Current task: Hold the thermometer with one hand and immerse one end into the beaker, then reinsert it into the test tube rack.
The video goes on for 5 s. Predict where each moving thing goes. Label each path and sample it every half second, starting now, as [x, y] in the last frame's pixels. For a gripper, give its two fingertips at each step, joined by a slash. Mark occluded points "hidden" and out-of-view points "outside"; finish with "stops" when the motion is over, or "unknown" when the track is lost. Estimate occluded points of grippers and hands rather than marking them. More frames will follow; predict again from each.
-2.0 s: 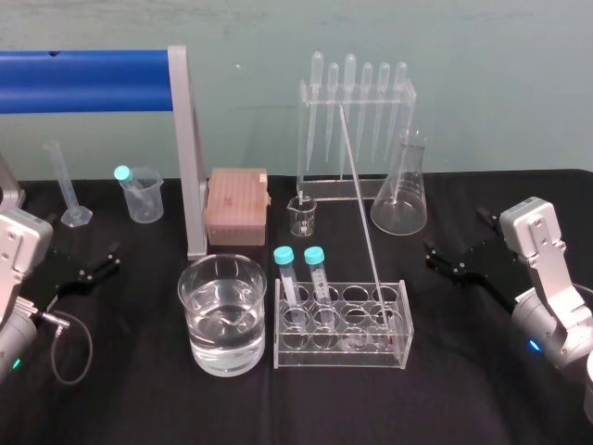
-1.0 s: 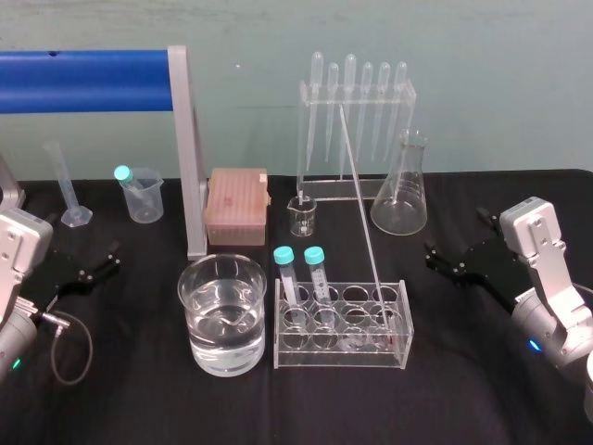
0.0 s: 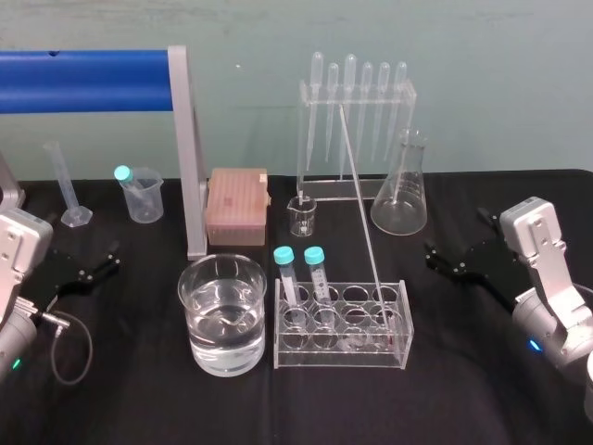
right gripper: [428, 244]/[480, 212] [425, 197]/[482, 171] [423, 151]/[485, 129] [372, 144]/[427, 127] [352, 140]/[405, 127] [336, 149]/[386, 137] [327, 160]/[375, 148] [324, 166]/[372, 154] [326, 167]/[373, 155] [327, 168]/[374, 156] [332, 165]/[367, 156]

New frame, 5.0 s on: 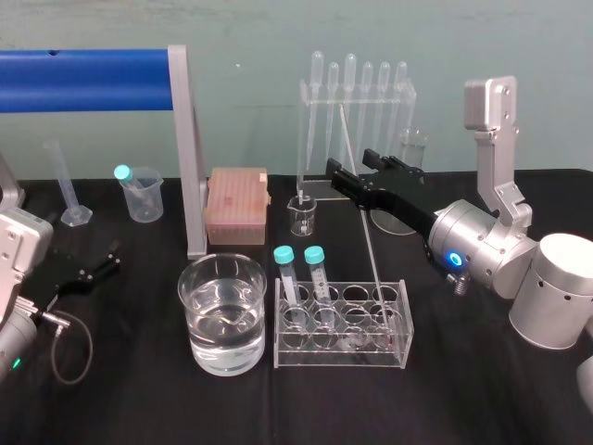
glass thermometer with red tip: [366, 225] [366, 225] [367, 226] [370, 210] [361, 162] [342, 100] [271, 82] [217, 126] [203, 177] [204, 203] [205, 207]
right gripper: [332, 165]/[367, 156] [344, 163]/[357, 159] [347, 163]/[355, 160] [354, 148]/[360, 145] [349, 100]/[356, 96] [334, 35]/[343, 30] [260, 19]/[270, 13] [200, 67]/[208, 60] [182, 125]/[189, 118] [181, 152]/[188, 145] [181, 157]/[187, 150]

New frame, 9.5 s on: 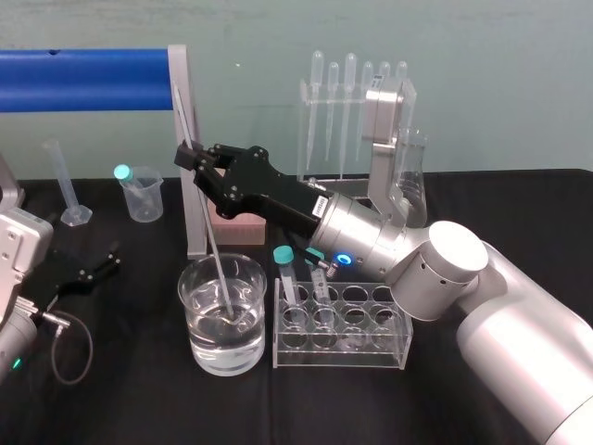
glass thermometer with red tip: [205, 206] [205, 206] [205, 206] [205, 206] [205, 206] [203, 199] [234, 185] [315, 158] [396, 131] [403, 150] [391, 179]
right gripper: [181, 156]/[187, 149] [181, 156]/[187, 149] [181, 156]/[187, 149] [181, 156]/[187, 149] [181, 156]/[187, 149] [180, 148]/[187, 142] [215, 133]/[222, 126] [304, 106]/[312, 99] [394, 79]/[402, 71] [400, 97]/[408, 90] [385, 127]/[392, 120]

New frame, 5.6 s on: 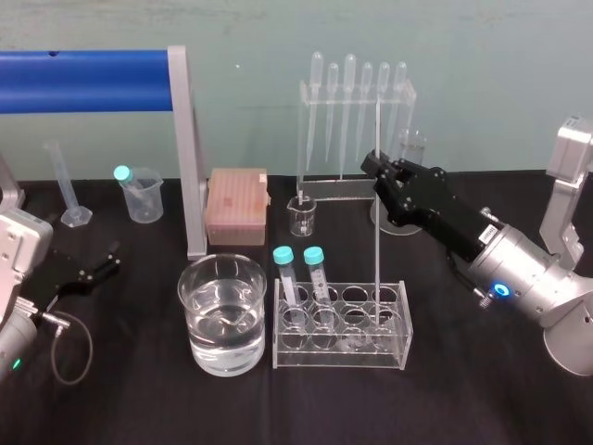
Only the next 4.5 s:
glass thermometer with red tip: [377, 215] [378, 219] [378, 216] [375, 214] [361, 226] stops
right gripper: [367, 163]/[374, 157] [367, 167]/[374, 160] [364, 166]/[375, 157] [359, 167]/[377, 152] [351, 171]/[384, 147] [366, 168]/[408, 143] [434, 177]/[489, 162] [461, 216]/[519, 206] [461, 221]/[518, 212] [461, 224]/[518, 216]

